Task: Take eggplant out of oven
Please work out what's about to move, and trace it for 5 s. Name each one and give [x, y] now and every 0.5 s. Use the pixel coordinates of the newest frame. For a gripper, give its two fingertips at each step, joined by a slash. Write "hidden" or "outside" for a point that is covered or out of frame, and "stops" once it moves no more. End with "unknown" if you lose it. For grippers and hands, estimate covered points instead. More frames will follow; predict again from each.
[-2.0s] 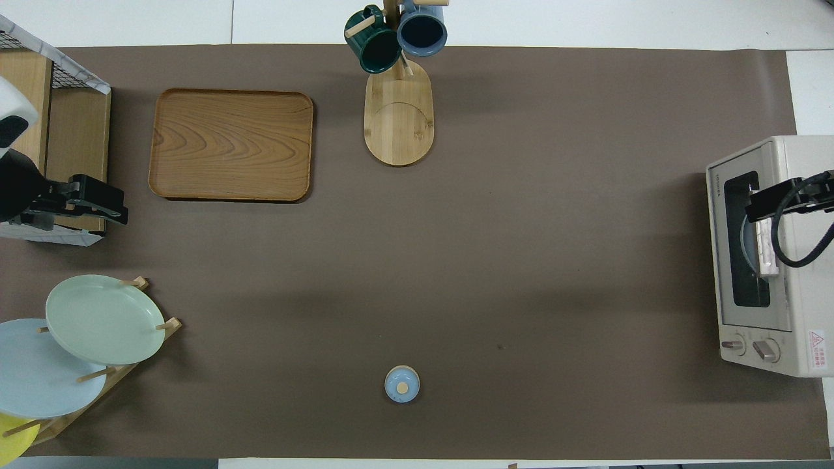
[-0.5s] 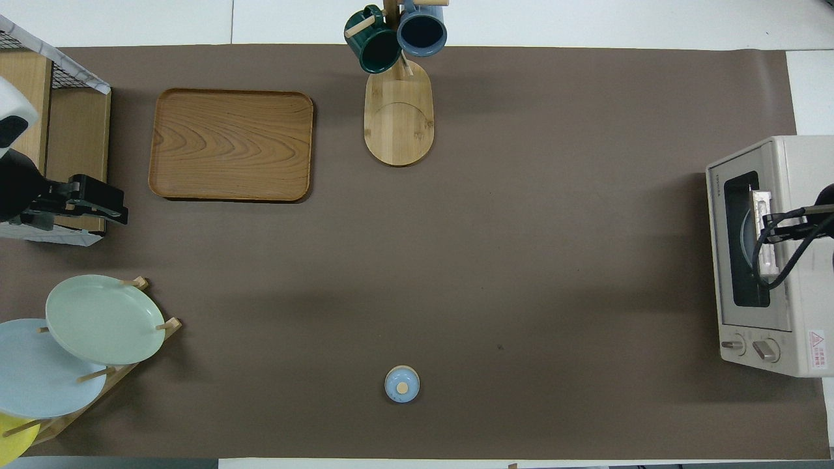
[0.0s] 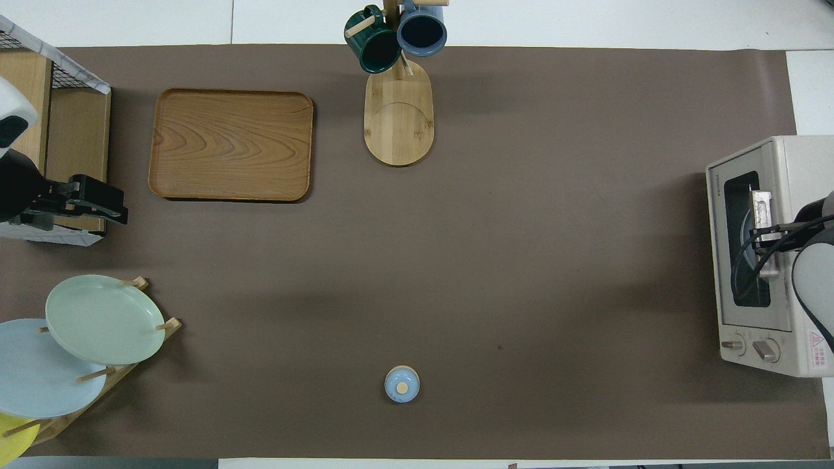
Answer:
toaster oven door: [751, 234] [751, 234] [723, 238] [694, 241] [680, 244] stops
light blue plate: [786, 242] [786, 242] hidden hidden hidden hidden hidden [739, 241] [738, 236] [728, 227] [630, 228]
robot's right gripper: [758, 248]/[758, 248] [758, 246]/[757, 246] [699, 246]/[698, 246] [652, 238]/[651, 238] [626, 241]/[626, 241] [619, 237]/[619, 237] [639, 228]/[624, 229] [701, 232]/[671, 234] [690, 238]/[668, 241] [680, 240]/[678, 240] [580, 234]/[579, 234]

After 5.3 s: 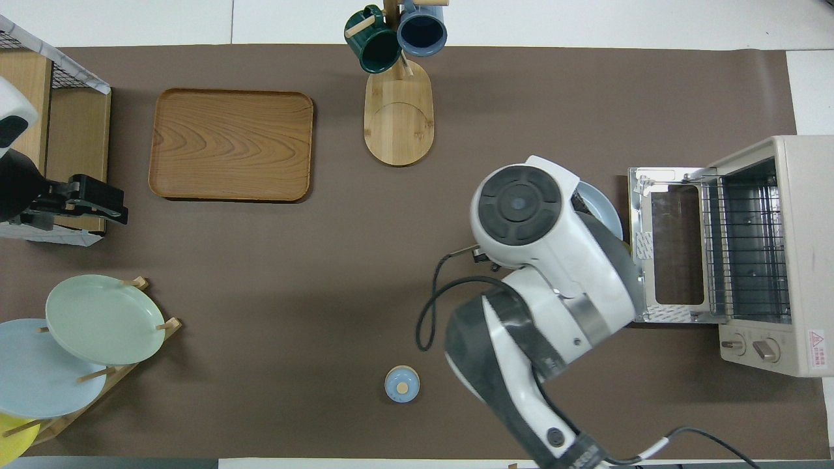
toaster oven door: [674, 245] [674, 245] [674, 245] [674, 245] [674, 245] [674, 245] [674, 245] [674, 245] [691, 242] [731, 237] [751, 234]
light blue plate: [572, 229] [464, 249] [425, 266] [403, 276] stops
dark purple eggplant: hidden [478, 241] [442, 261] [418, 274] hidden [418, 274] [418, 274] [418, 274] [415, 273] [345, 221] [264, 169]
robot's left gripper: [119, 214]/[49, 221] [119, 211]/[49, 217] [116, 203]/[46, 209] [125, 194]/[56, 202] [286, 212]/[225, 217] [422, 244]/[374, 250] [430, 250]/[385, 255] [424, 251]/[391, 255] [417, 253]/[399, 255] [376, 208]/[357, 211] [252, 140]/[233, 143]
robot's right gripper: [515, 248]/[514, 248] [377, 273]/[376, 273] [356, 278]/[349, 278] [408, 245]/[383, 245] [527, 224]/[525, 224] [594, 235]/[594, 235] [609, 241]/[609, 241] [622, 236]/[621, 236] [638, 232]/[637, 232] [718, 220]/[717, 220] [761, 222]/[758, 223]

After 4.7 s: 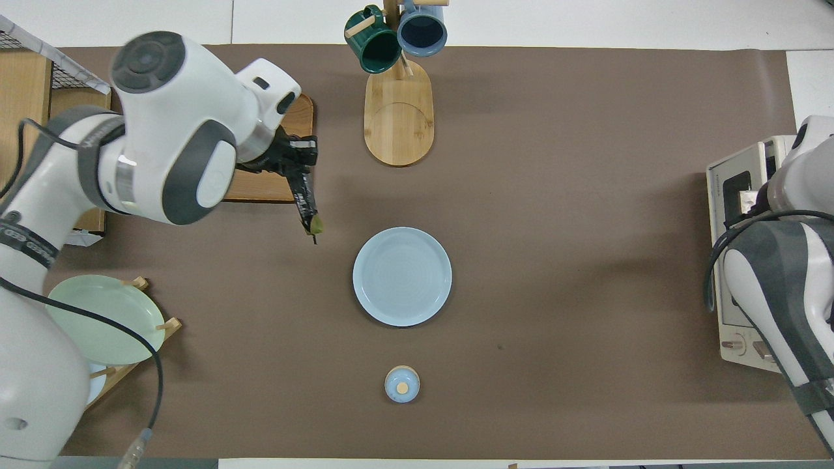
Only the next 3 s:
dark purple eggplant: [300, 186] [246, 158] [218, 141] [222, 144] stops
robot's left gripper: [307, 165]/[287, 169] [231, 122]/[213, 125] [221, 122]/[203, 122] [228, 124]/[192, 124] [169, 114]/[110, 116] [108, 178]/[35, 181] [127, 230]/[57, 234]
robot's right gripper: [748, 219]/[747, 219] [778, 217]/[768, 220] [792, 208]/[744, 219] [800, 207]/[736, 219] [811, 209]/[747, 219] [803, 204]/[737, 213] [800, 205]/[732, 214]

